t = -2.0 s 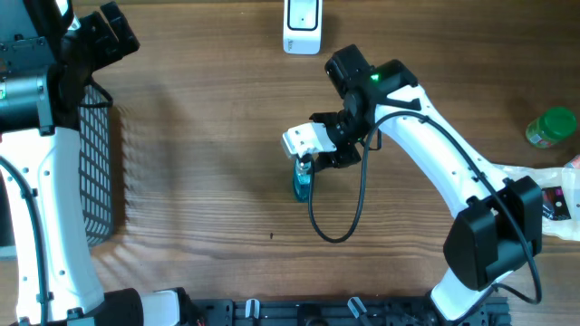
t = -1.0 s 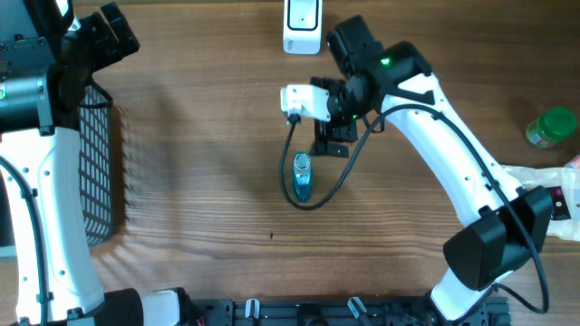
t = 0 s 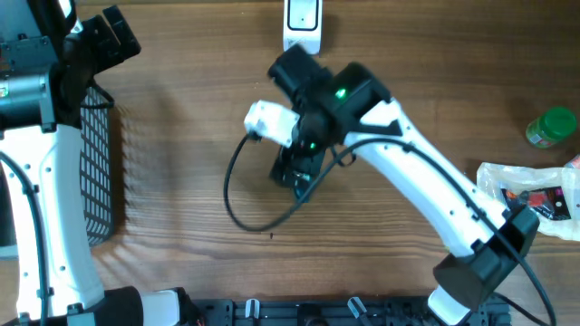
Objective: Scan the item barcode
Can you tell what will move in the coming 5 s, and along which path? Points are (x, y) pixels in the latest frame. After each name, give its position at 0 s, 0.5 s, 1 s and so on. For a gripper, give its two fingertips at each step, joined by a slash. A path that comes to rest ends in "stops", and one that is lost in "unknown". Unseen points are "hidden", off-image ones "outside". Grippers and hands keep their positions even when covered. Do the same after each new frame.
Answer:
robot's left gripper: (70, 48)/(124, 25) (79, 49)/(131, 27) (79, 45)/(130, 24) (80, 47)/(130, 24) (81, 51)/(131, 28) (81, 52)/(131, 28) (82, 54)/(132, 30) stops
robot's right gripper: (281, 183)/(296, 138) (292, 164)/(300, 114) (255, 133)/(252, 78) (292, 156)/(285, 105) (312, 166)/(306, 120) (316, 169)/(307, 123) (314, 183)/(304, 139) (307, 188)/(297, 144) (302, 192)/(293, 148) (301, 194)/(293, 152) (302, 195)/(294, 153)

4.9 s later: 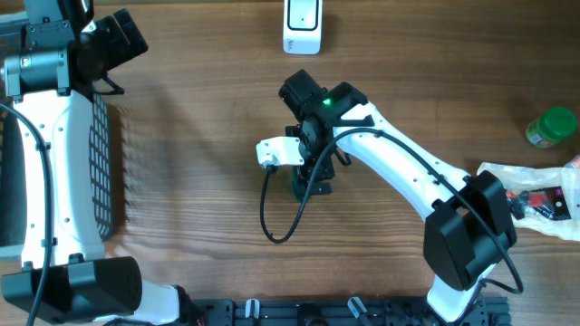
robot's right gripper: (302, 195)/(294, 153) (300, 197)/(292, 155) (299, 190)/(293, 156) (314, 183)/(307, 146) (316, 181)/(308, 145) (322, 184)/(311, 144) (325, 183)/(310, 142) (326, 182)/(310, 141) (324, 195)/(303, 156) (314, 183)/(294, 142) (316, 188)/(298, 146)

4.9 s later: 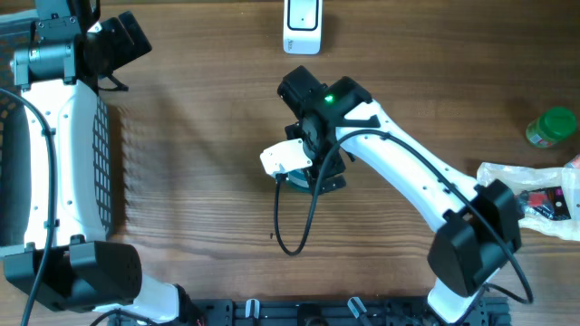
robot's right gripper: (316, 190)/(299, 148) (334, 183)/(314, 139) (366, 174)/(331, 140) (350, 61)/(387, 27) (338, 73)/(375, 98) (301, 141)/(344, 166) (296, 144)/(338, 172) (292, 153)/(333, 177) (279, 156)/(320, 178) (280, 161)/(319, 181) (284, 167)/(316, 182)

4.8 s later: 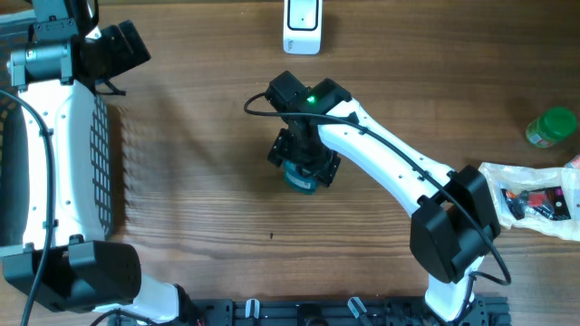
blue mouthwash bottle: (301, 174) (303, 175) (300, 167) (293, 158) (290, 152) (292, 142) (291, 141) (320, 119) (306, 39) (300, 4) (295, 4)
robot's left gripper: (88, 69)/(137, 47) (88, 69)/(137, 47) (88, 69)/(137, 47) (88, 69)/(137, 47) (90, 76)/(139, 55) (92, 84)/(141, 62) stops
robot's right gripper: (282, 165)/(316, 181) (285, 169)/(317, 183) (291, 172)/(323, 186) (275, 151)/(308, 170) (274, 138)/(302, 166) (287, 123)/(310, 157) (287, 123)/(310, 156) (308, 107)/(336, 129) (299, 50)/(332, 55) (287, 14)/(321, 8) (285, 3)/outside

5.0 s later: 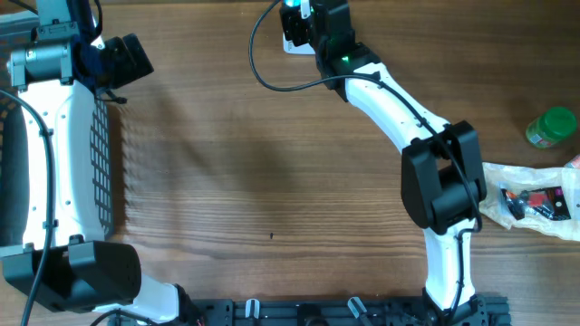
blue mouthwash bottle: (295, 4) (295, 6) (294, 9) (295, 8) (294, 9) (292, 10) (304, 6) (302, 6) hidden (422, 5) hidden
robot's right gripper: (285, 3)/outside (286, 20)/(316, 8) (287, 24)/(317, 12) (283, 12)/outside (286, 16)/(315, 2) (284, 19)/(311, 5) (294, 16)/(320, 3) (295, 19)/(321, 6) outside (442, 39)/(480, 54) (474, 81)/(504, 105)

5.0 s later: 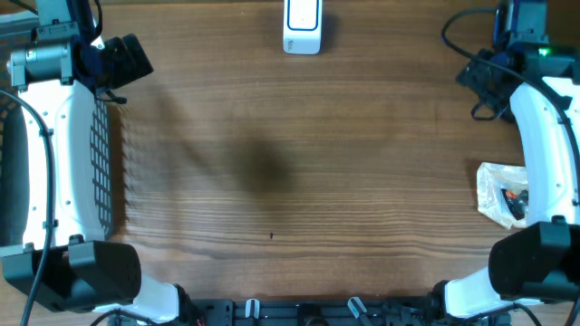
blue mouthwash bottle: hidden hidden (498, 152) (492, 142) (488, 136) stops
black and red packet: (536, 203) (536, 202) (533, 199) (533, 191) hidden hidden hidden hidden (530, 166) stops
robot's left gripper: (92, 84)/(140, 63) (92, 84)/(140, 62) (92, 84)/(140, 62) (92, 84)/(140, 63) (92, 84)/(140, 62) (84, 71)/(133, 49) outside outside (26, 158)/(114, 151) (34, 205)/(123, 210) outside
robot's right gripper: (474, 81)/(504, 105) (498, 122)/(521, 149) (519, 126)/(534, 164) (520, 120)/(534, 161) (459, 66)/(487, 104) outside (487, 12)/(574, 11) outside outside outside (547, 239)/outside

